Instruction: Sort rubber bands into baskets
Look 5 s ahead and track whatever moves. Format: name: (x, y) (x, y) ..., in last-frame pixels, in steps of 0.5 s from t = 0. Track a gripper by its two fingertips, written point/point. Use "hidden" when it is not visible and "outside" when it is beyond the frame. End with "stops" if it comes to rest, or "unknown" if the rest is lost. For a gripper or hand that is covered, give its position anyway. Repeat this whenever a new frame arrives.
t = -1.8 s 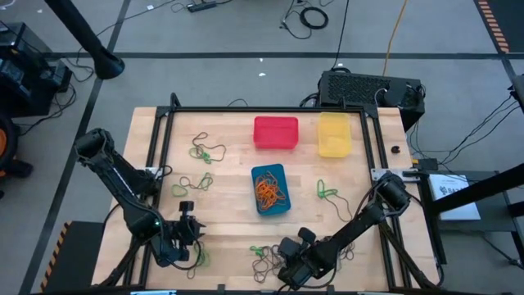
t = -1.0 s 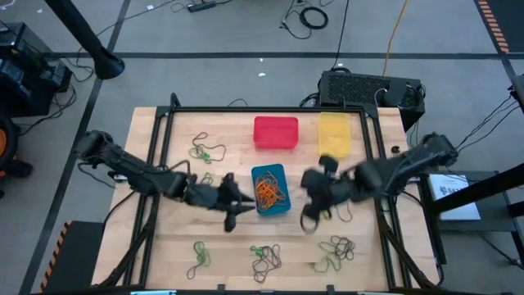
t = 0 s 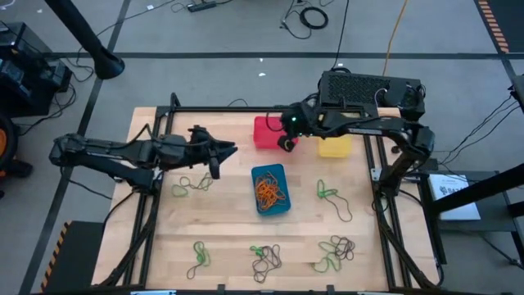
black rubber band: (343, 247) (343, 247) (343, 247) (343, 247) (343, 247) hidden hidden (338, 238) (315, 201) (294, 167) (307, 190)
black rubber band: (344, 248) (344, 248) (344, 248) (344, 248) (344, 248) hidden hidden (339, 240) (315, 202) (292, 167) (306, 192)
green rubber band: (327, 247) (327, 247) (327, 247) (327, 247) (327, 247) (327, 247) (327, 247) (327, 244) (323, 238) stops
robot's left gripper: (235, 144)/(237, 148) (229, 148)/(231, 153) (228, 153)/(229, 159) (228, 151)/(230, 156) (240, 154)/(242, 160) (245, 154)/(247, 160) stops
robot's right gripper: (283, 127)/(283, 127) (279, 130)/(282, 126) (299, 159)/(304, 152) (316, 209)/(321, 203) (340, 244)/(345, 238) (343, 245)/(347, 238) (346, 243)/(347, 241) (340, 226)/(340, 225) (311, 181)/(311, 181) (297, 152)/(297, 152) (301, 175)/(301, 175)

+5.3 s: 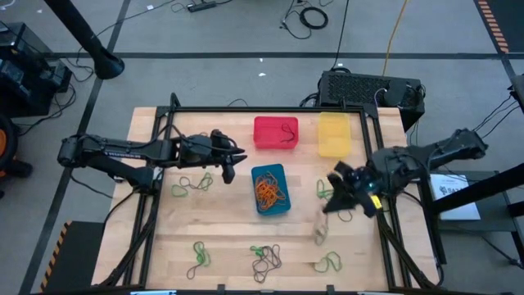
black rubber band: (320, 225) (335, 231) (351, 245) (338, 261) (337, 264) (337, 258) (336, 255) (336, 255) (336, 255) (333, 242) (330, 227)
black rubber band: (319, 229) (334, 232) (350, 247) (336, 265) (334, 267) (335, 266) (336, 266) (336, 266) (336, 266) (337, 263) (338, 258)
robot's right gripper: (323, 213)/(323, 213) (351, 243)/(351, 243) (368, 266)/(368, 266) (353, 257)/(353, 257) (354, 261)/(354, 261) (355, 253)/(356, 252) (342, 256)/(345, 246) (345, 278)/(347, 267) (345, 271)/(346, 270) (355, 266)/(355, 266) (356, 250)/(356, 250)

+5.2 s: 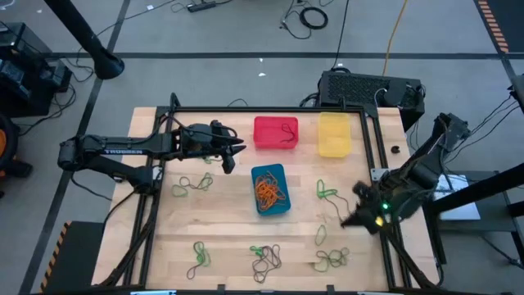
black rubber band: (329, 220) (308, 167) (287, 138) hidden hidden (282, 137) stops
robot's left gripper: (244, 141)/(246, 146) (237, 147)/(240, 152) (213, 155)/(216, 159) (215, 153)/(218, 156) (221, 149)/(224, 152) (217, 153)/(221, 156) (205, 172)/(208, 176) (214, 184)/(216, 189) (220, 188)/(221, 194) stops
robot's right gripper: (341, 225)/(341, 225) (312, 154)/(312, 154) (284, 126)/(285, 126) (283, 127)/(284, 127) (283, 130)/(287, 126) (283, 128)/(286, 123) (264, 165)/(265, 158) (287, 220)/(284, 212) (288, 270)/(283, 262) (280, 269)/(276, 261) (280, 267)/(280, 266)

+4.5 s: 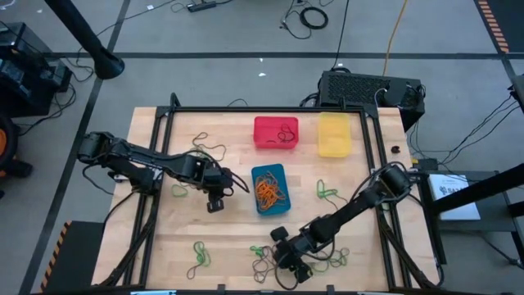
black rubber band: (271, 256) (273, 261) (275, 266) (278, 230) hidden hidden hidden hidden hidden hidden hidden
robot's left gripper: (223, 189)/(224, 195) (223, 190)/(223, 195) (226, 189)/(226, 195) (230, 189)/(230, 195) (232, 189)/(233, 194) (234, 159)/(237, 164) (233, 152)/(236, 157) (218, 143)/(222, 146) (202, 138)/(206, 142) (191, 139)/(195, 142) (192, 142)/(196, 145)
robot's right gripper: (280, 269)/(276, 261) (280, 267)/(280, 266) (282, 278)/(282, 278) (272, 228)/(272, 228) (279, 138)/(279, 138) (277, 131)/(277, 131) (273, 129)/(274, 127) (263, 144)/(266, 141) (258, 170)/(260, 166) (260, 176)/(262, 172) (260, 177)/(262, 173)

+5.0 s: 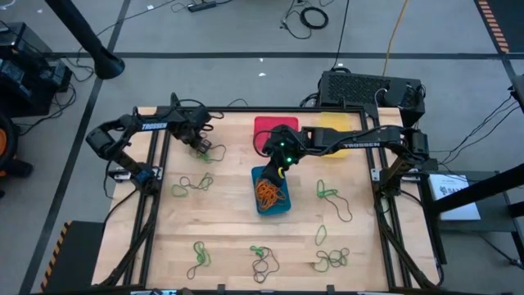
black rubber band: (200, 139) (202, 138) (229, 138) (236, 162) (242, 176) (244, 180) (246, 181) (243, 180) (256, 156) (268, 133) (269, 132)
robot's left gripper: (192, 142)/(196, 145) (196, 142)/(197, 142) (226, 139)/(226, 139) (242, 158)/(242, 158) (247, 168)/(247, 168) (247, 172)/(247, 173) (247, 173)/(247, 174) (247, 173)/(247, 174) (246, 160)/(247, 166) (212, 141)/(217, 147) (206, 140)/(211, 146)
robot's right gripper: (260, 177)/(262, 173) (261, 184)/(262, 180) (254, 180)/(256, 175) (243, 160)/(243, 154) (247, 171)/(246, 164) (251, 173)/(249, 166) (249, 176)/(246, 169) (248, 173)/(248, 173) (253, 155)/(253, 155) (268, 122)/(268, 122) (273, 119)/(273, 119)

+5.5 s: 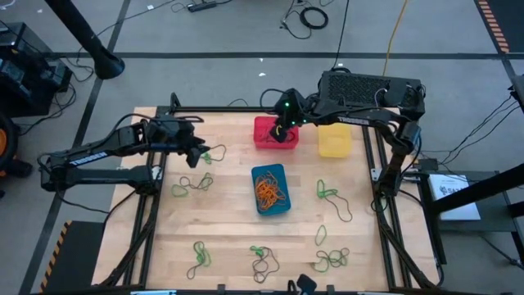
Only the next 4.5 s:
black rubber band: (339, 256) (339, 256) (339, 256) hidden (339, 256) (339, 256) (339, 256) (341, 252) (331, 210) (304, 170)
green rubber band: (328, 259) (328, 259) (328, 259) (328, 259) (328, 259) (328, 259) (328, 259) (334, 253) (343, 246) (346, 245)
robot's left gripper: (205, 142)/(210, 148) (207, 147)/(211, 155) (222, 153)/(223, 162) (231, 170)/(231, 179) (246, 177)/(245, 186) (246, 181)/(246, 190) (246, 178)/(247, 187) (250, 176)/(251, 185) stops
robot's right gripper: (274, 122)/(275, 121) (285, 131)/(289, 125) (313, 183)/(317, 177) (323, 237)/(326, 231) (349, 250)/(347, 243) (344, 251)/(342, 244) (349, 252)/(348, 251) (353, 233)/(353, 233) (331, 207)/(331, 207) (307, 139)/(307, 139)

